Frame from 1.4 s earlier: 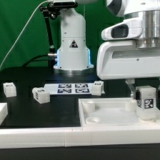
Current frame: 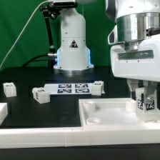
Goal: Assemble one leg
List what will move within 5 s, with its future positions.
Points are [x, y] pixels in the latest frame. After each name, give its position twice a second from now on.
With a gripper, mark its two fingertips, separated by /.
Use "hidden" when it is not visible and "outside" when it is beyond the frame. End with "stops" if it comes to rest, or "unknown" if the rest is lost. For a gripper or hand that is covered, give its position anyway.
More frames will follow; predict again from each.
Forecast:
gripper: [138, 100]/[147, 102] [138, 99]/[152, 102] [136, 98]/outside [134, 99]/outside [139, 100]/outside [142, 100]/[157, 99] [139, 99]/[152, 100] [140, 98]/[147, 100] [139, 98]/[146, 100] [133, 95]/outside [137, 95]/outside

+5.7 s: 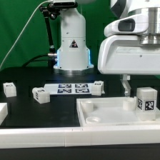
white table leg with tags: [147, 104] [146, 104] [146, 105] [147, 105] [147, 105] [148, 105] [148, 105] [148, 105] [146, 105] [142, 105] [139, 105]
white square tabletop: [120, 113] [119, 113] [121, 113] [122, 114] [121, 114] [121, 114] [121, 114] [121, 114] [119, 114] [116, 113] [114, 113]
gripper: [133, 97]/outside [141, 97]/[155, 97] [139, 97]/[155, 97] [138, 97]/[151, 99] [138, 97]/[147, 98] [136, 96]/[153, 99] [134, 95]/outside [136, 97]/outside [135, 98]/outside [141, 98]/[156, 98] [136, 98]/[151, 98]

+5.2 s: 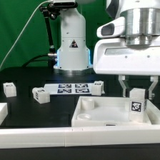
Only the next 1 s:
white table leg with tags: [138, 105] [136, 105] [134, 105]
white square tabletop: [112, 112] [110, 112] [108, 112]
gripper: [132, 97]/[147, 99] [124, 97]/[145, 99] [121, 97]/[149, 100]

